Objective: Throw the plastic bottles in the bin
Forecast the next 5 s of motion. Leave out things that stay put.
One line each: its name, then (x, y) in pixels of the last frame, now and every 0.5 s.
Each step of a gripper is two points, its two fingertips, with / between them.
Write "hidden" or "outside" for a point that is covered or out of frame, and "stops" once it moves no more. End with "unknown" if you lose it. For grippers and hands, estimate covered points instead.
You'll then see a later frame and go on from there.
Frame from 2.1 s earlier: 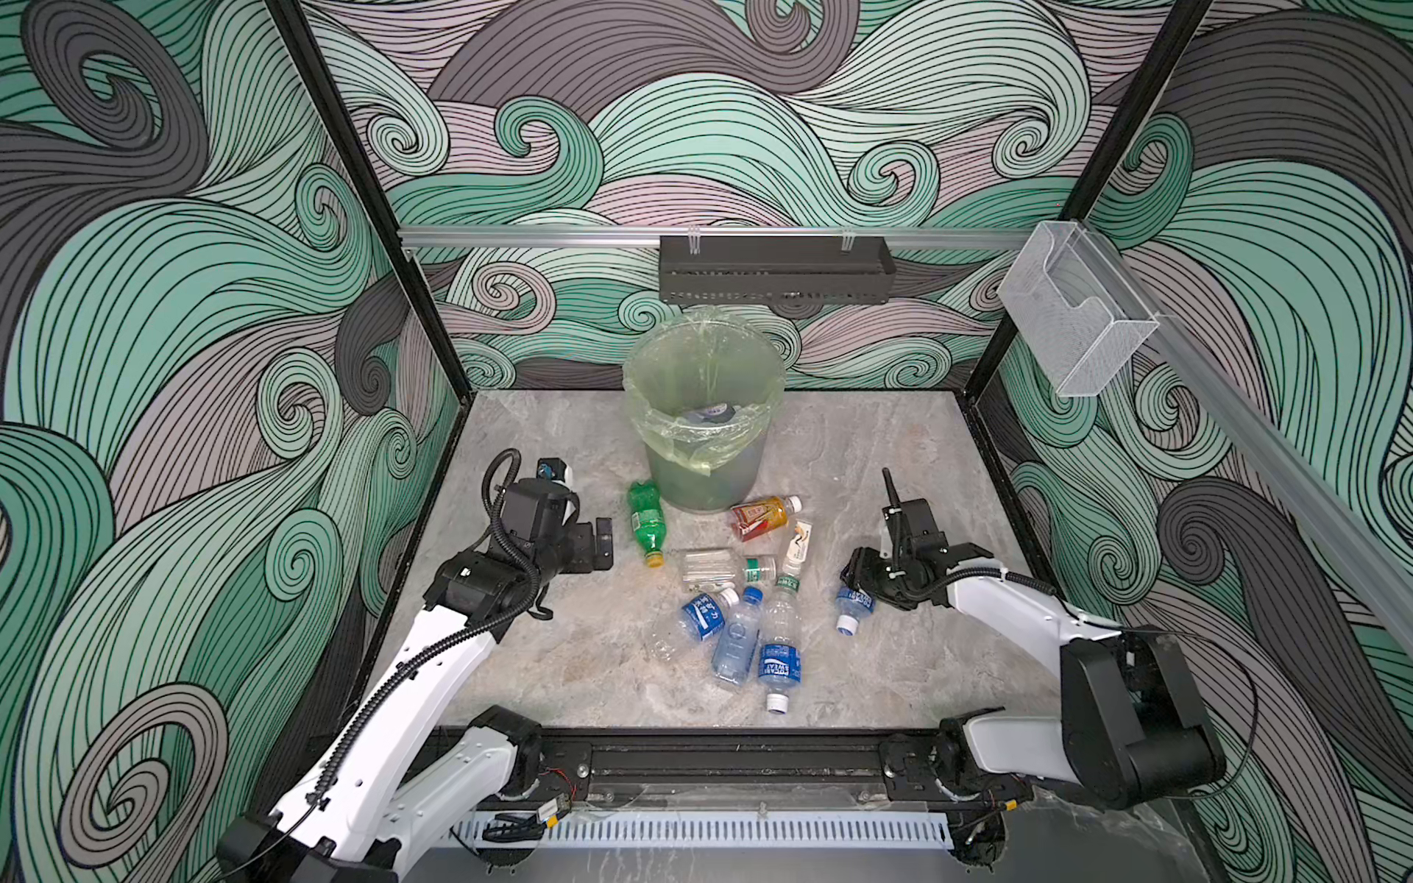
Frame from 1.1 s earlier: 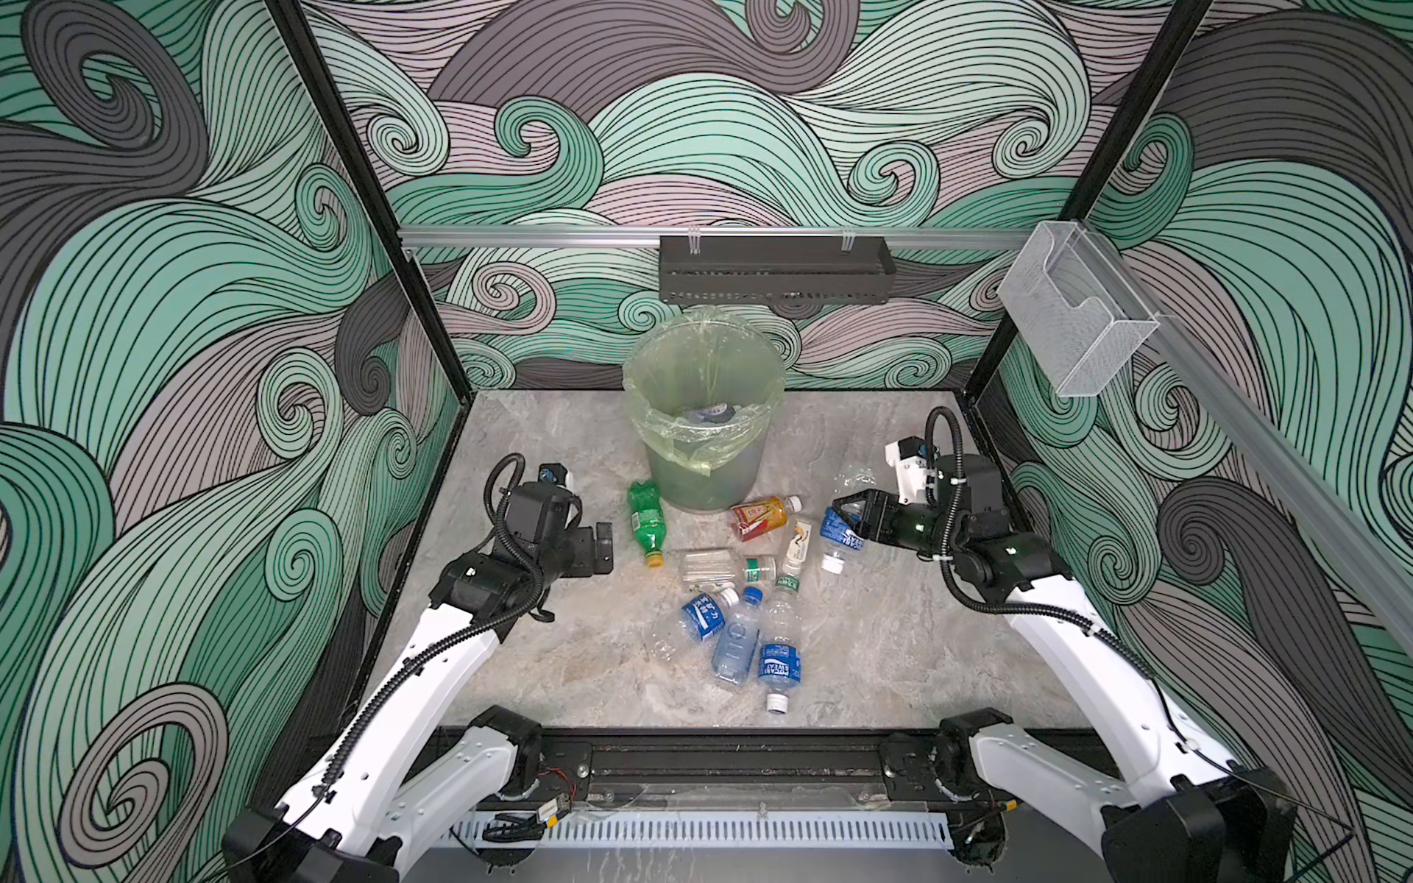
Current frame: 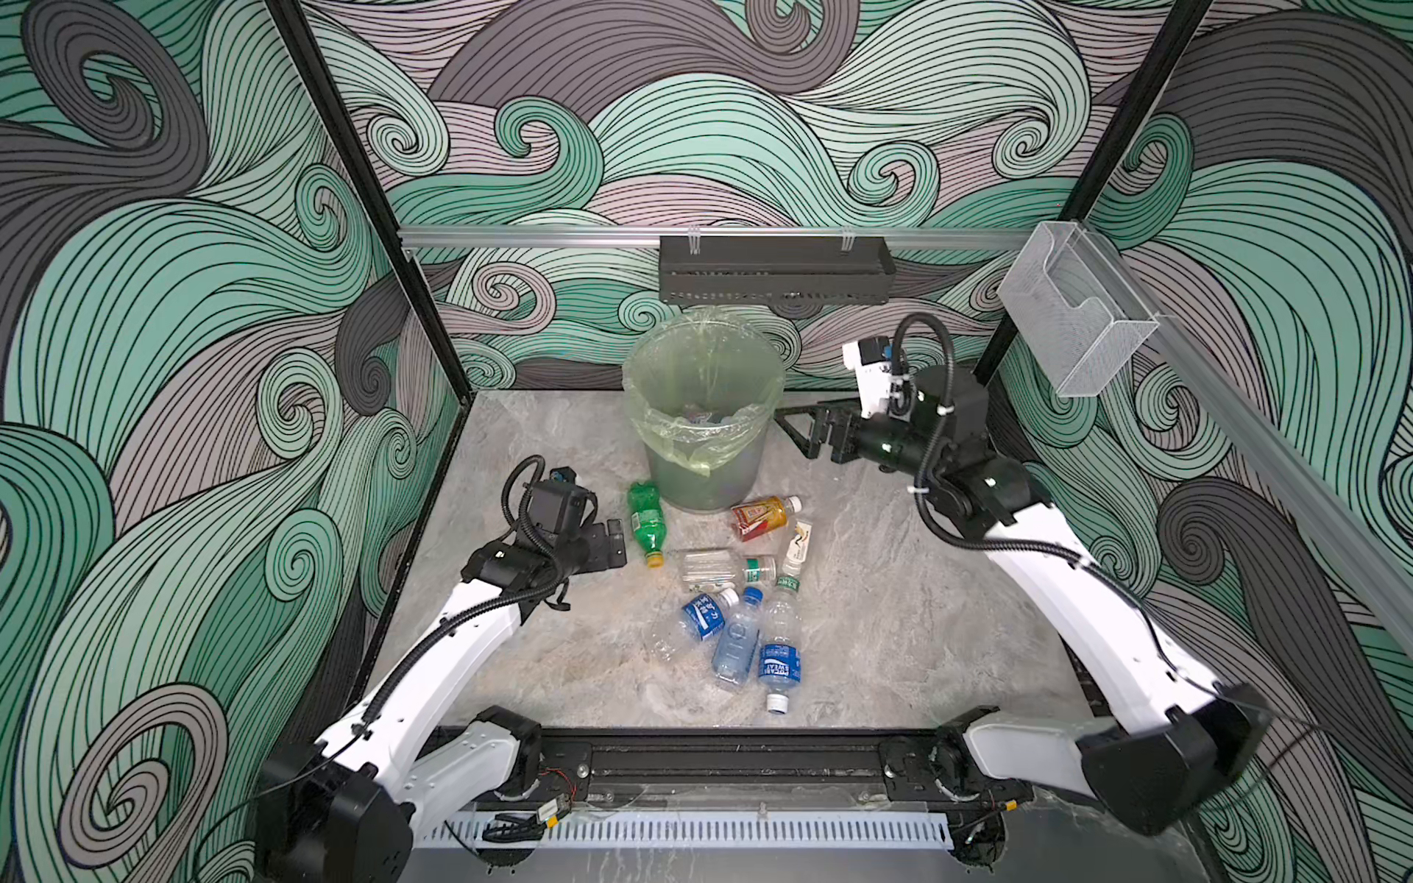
green bottle with yellow cap: (647, 519) (647, 519) (647, 519) (642, 519) (623, 541) (594, 525) (622, 472) (698, 377) (711, 415) hidden hidden
robot's left gripper: (565, 544)/(621, 536) (602, 530)/(648, 522) (624, 528)/(663, 520) (630, 531)/(659, 523) (608, 554)/(638, 547) (581, 539)/(613, 531) (587, 486)/(620, 483) (642, 345)/(687, 335) (564, 426)/(615, 417) (547, 521)/(602, 510) (547, 525)/(601, 513)
robot's right gripper: (776, 414)/(816, 407) (818, 513)/(861, 507) (823, 524)/(867, 520) (822, 527)/(866, 524) (818, 528)/(863, 528) (812, 528)/(859, 534) (810, 531)/(856, 539) (810, 535)/(856, 546) (805, 545)/(848, 558) (787, 535)/(825, 546) (778, 539)/(810, 546)

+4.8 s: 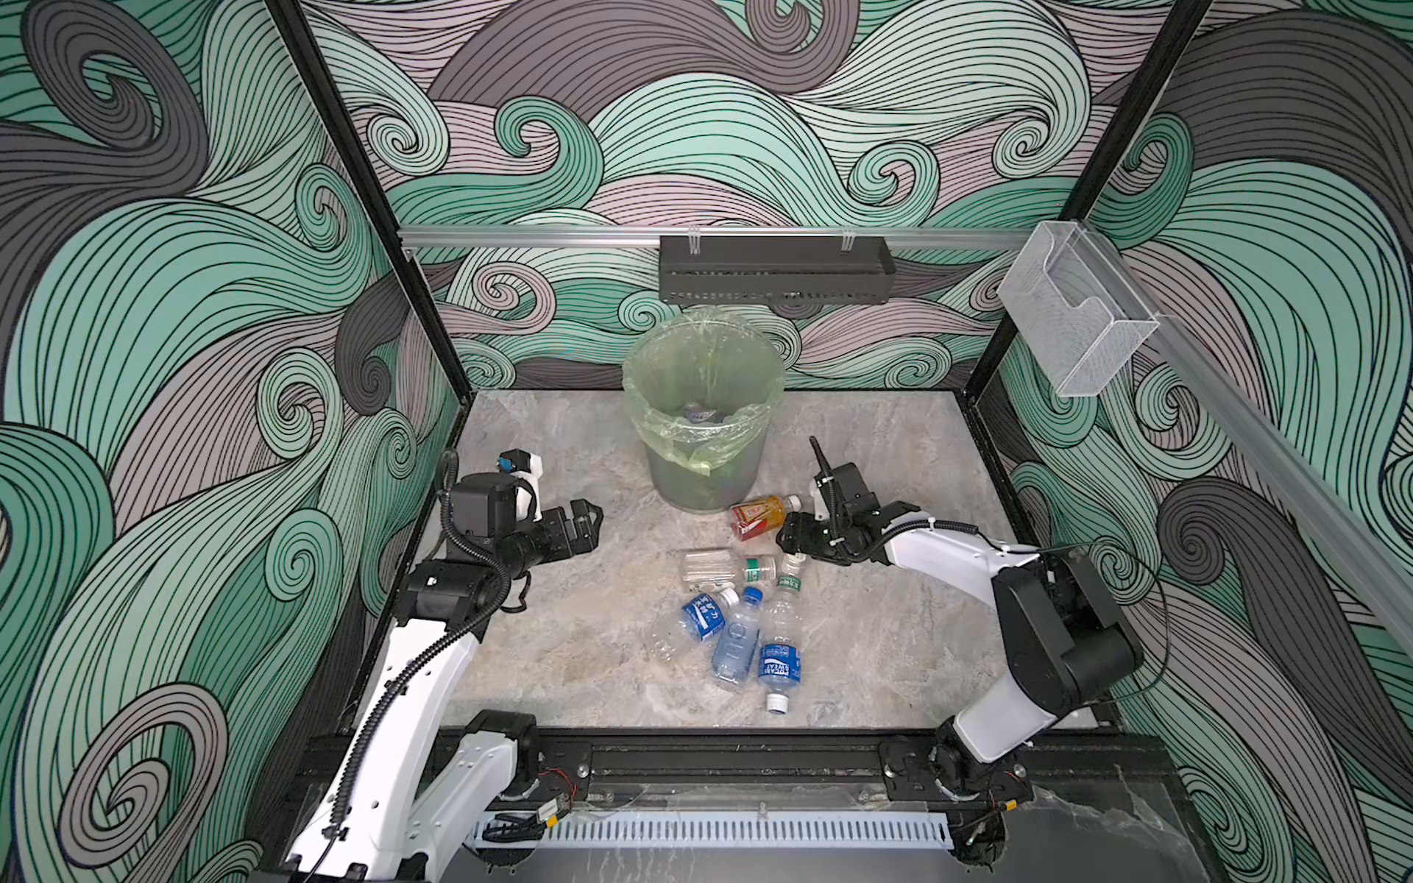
white-label bottle with green band: (793, 554) (806, 565) (817, 570) (815, 540) (792, 469) (720, 408) (680, 397) stops
robot's left gripper: (547, 524)/(601, 512) (548, 530)/(601, 518) (545, 530)/(599, 517) (545, 530)/(599, 517) (545, 531)/(599, 517) (545, 535)/(598, 520) (560, 538)/(611, 529) (590, 543)/(635, 543) (624, 573)/(670, 584) (649, 599)/(695, 612) (662, 618)/(701, 632)
robot's right gripper: (778, 539)/(813, 548) (786, 539)/(815, 543) (800, 546)/(828, 548) (797, 515)/(822, 517) (796, 489)/(816, 490) (725, 313)/(754, 318) (763, 413)/(799, 404) (799, 506)/(842, 505) (811, 513)/(857, 520) (819, 522)/(866, 532) (822, 525)/(869, 536)

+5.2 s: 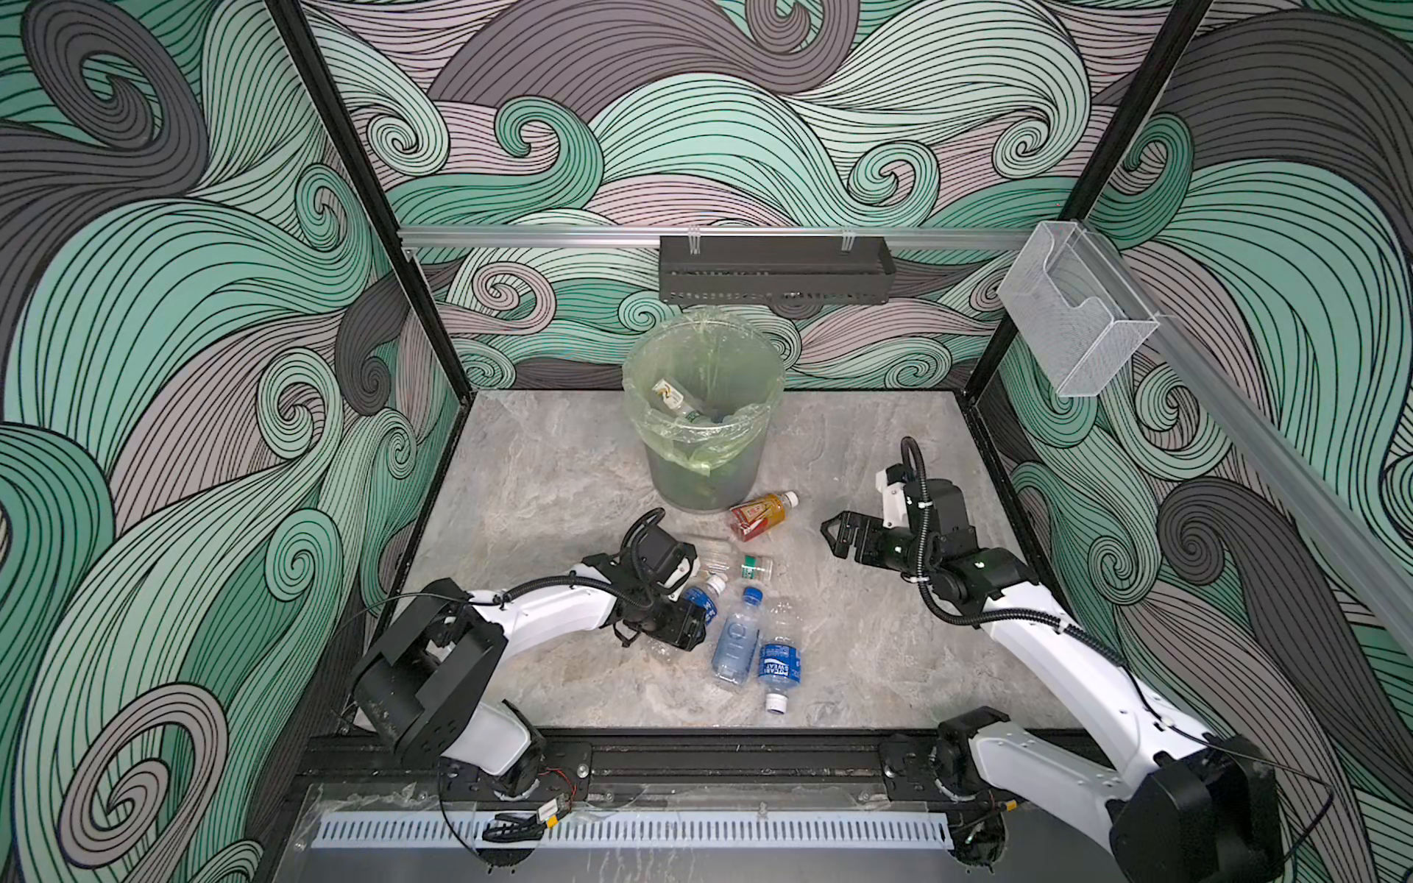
blue-label bottle with white cap: (689, 616) (684, 613) (666, 592) (631, 536) (655, 352) (711, 393) stops
blue-label bottle with white cap: (779, 653) (779, 653) (779, 653) (779, 653) (779, 653) (779, 653) (780, 653) (782, 653) (796, 637) (813, 600) (804, 518)
robot's left gripper: (667, 625)/(704, 639) (673, 624)/(700, 635) (658, 612)/(685, 622) (607, 557)/(638, 561) (637, 347)/(685, 349) (630, 412)/(686, 415) (559, 506)/(620, 508) (547, 538)/(609, 537) stops
robot's right gripper: (823, 527)/(870, 538) (826, 530)/(873, 542) (826, 532)/(873, 544) (823, 534)/(870, 547) (819, 543)/(865, 554) (813, 563)/(859, 569) (800, 613)/(843, 614) (767, 654)/(809, 653) (777, 636)/(810, 633) (799, 617)/(832, 615) (800, 511)/(829, 512)

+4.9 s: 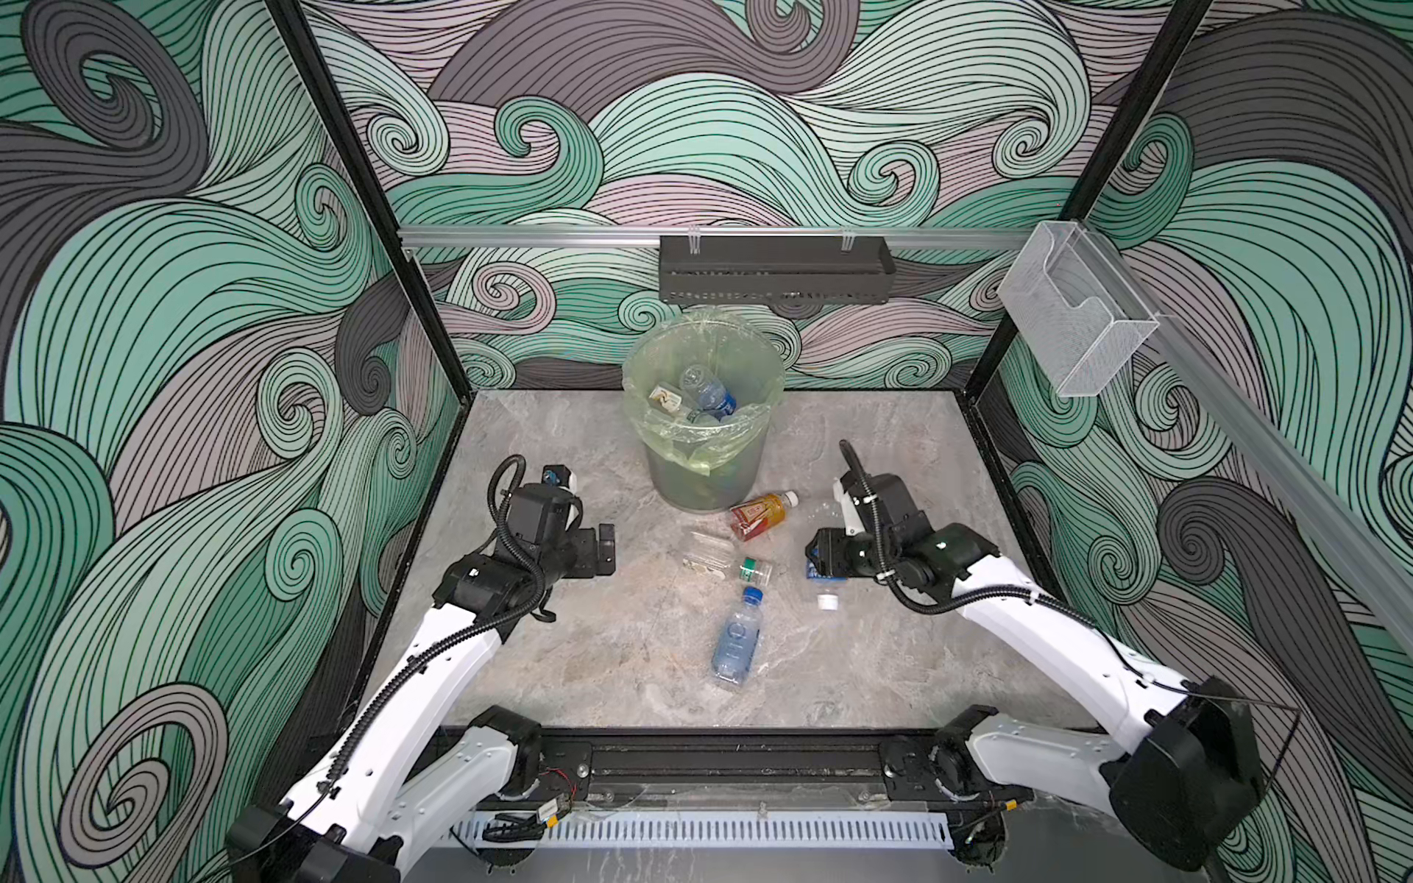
blue-label bottle with white cap: (826, 554) (719, 374) (689, 361) stops
clear bottle with blue cap: (737, 638) (737, 638) (737, 638) (737, 638) (737, 638) (737, 638) (745, 638) (755, 631) (777, 594) (763, 464) (696, 385)
robot's right gripper: (809, 550)/(839, 551) (716, 309)/(752, 309) (742, 398)/(785, 387) (755, 534)/(792, 514) (733, 611)/(783, 593) (717, 636)/(769, 625) (723, 655)/(768, 646) (738, 647)/(768, 638) (771, 617)/(800, 606) (744, 473)/(770, 464) (699, 377)/(748, 367)

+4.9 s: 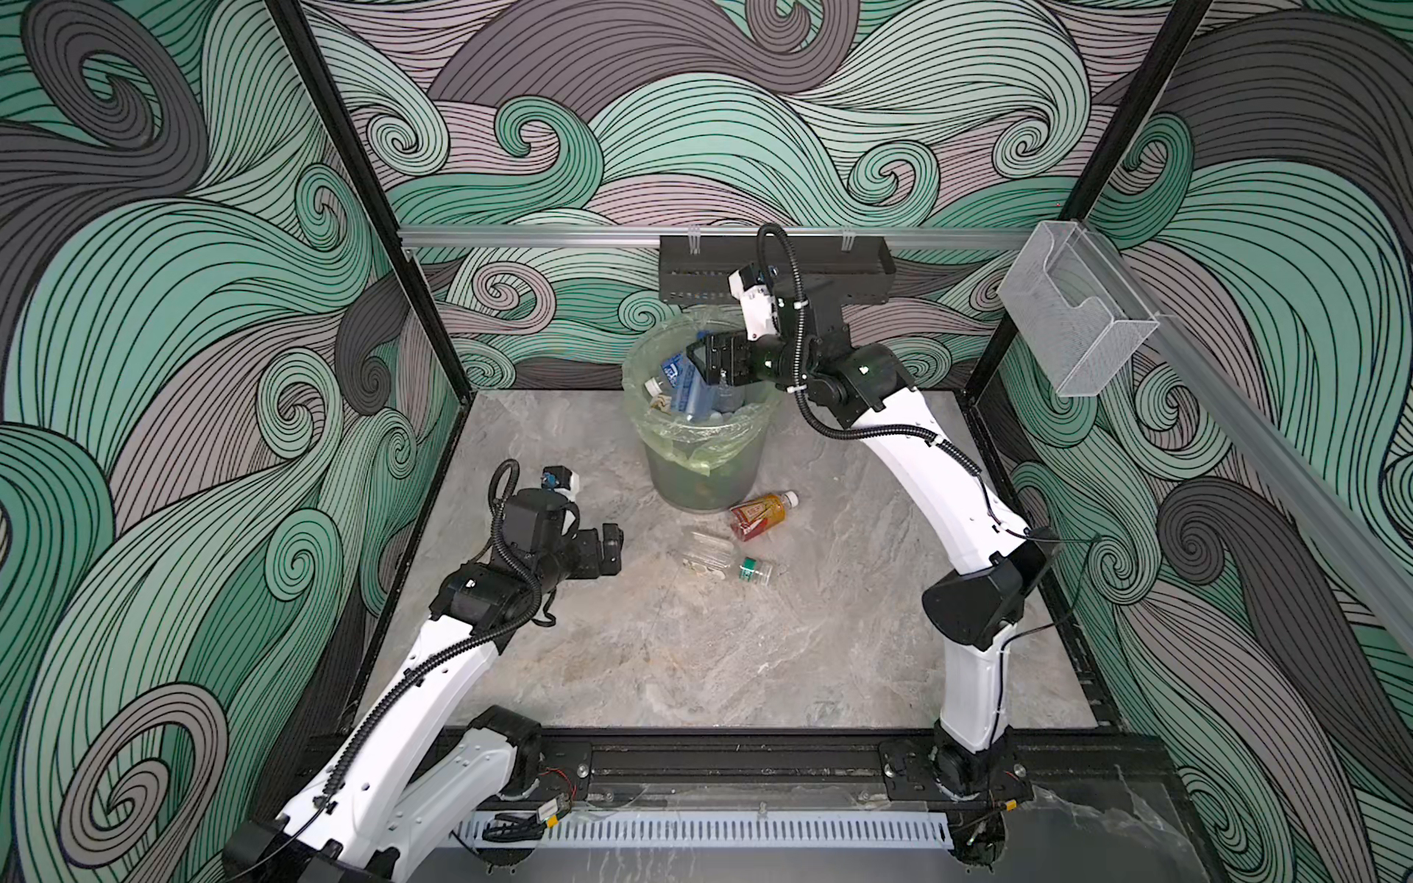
clear bottle with green band: (724, 556) (724, 556) (724, 556) (724, 556) (724, 558) (721, 560) (742, 572) (746, 494) (718, 383) (691, 400) (687, 404)
robot's right gripper: (689, 351)/(737, 343) (754, 458)/(802, 431) (747, 553)/(784, 525) (714, 580)/(747, 548) (707, 573)/(738, 545) (704, 572)/(726, 552) (728, 582)/(748, 564) (769, 570)/(792, 554) (692, 374)/(729, 346) (699, 419)/(740, 385) (770, 425)/(819, 423)

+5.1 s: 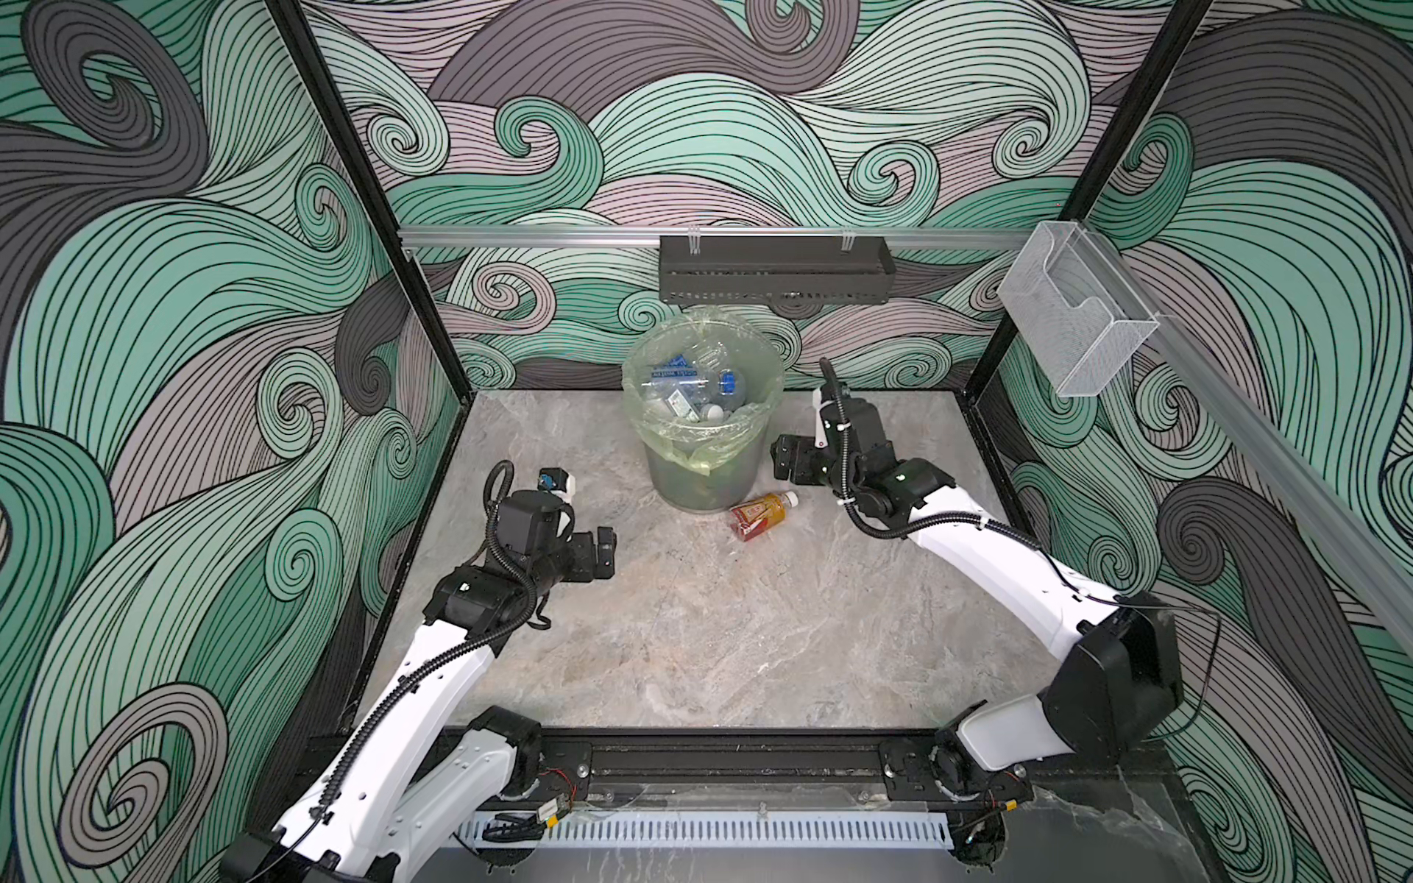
orange bottle with red label: (762, 514) (762, 514) (765, 516) (771, 519) (778, 523) (792, 511) (771, 459) (718, 377) (714, 386) (715, 397) (715, 397)
robot's left gripper: (555, 537)/(614, 537) (548, 537)/(609, 537) (545, 537)/(606, 536) (544, 537)/(605, 536) (545, 537)/(605, 536) (546, 537)/(607, 536) (549, 537)/(609, 534) (549, 536)/(609, 532) (551, 529)/(611, 526) (516, 515)/(575, 504) (493, 531)/(549, 518)
robot's right gripper: (773, 447)/(821, 451) (753, 477)/(795, 495) (749, 493)/(787, 513) (756, 517)/(794, 529) (766, 531)/(796, 533) (775, 514)/(803, 515) (789, 500)/(817, 498) (720, 326)/(761, 321) (788, 385)/(843, 377) (877, 458)/(936, 465) (896, 514)/(953, 524)

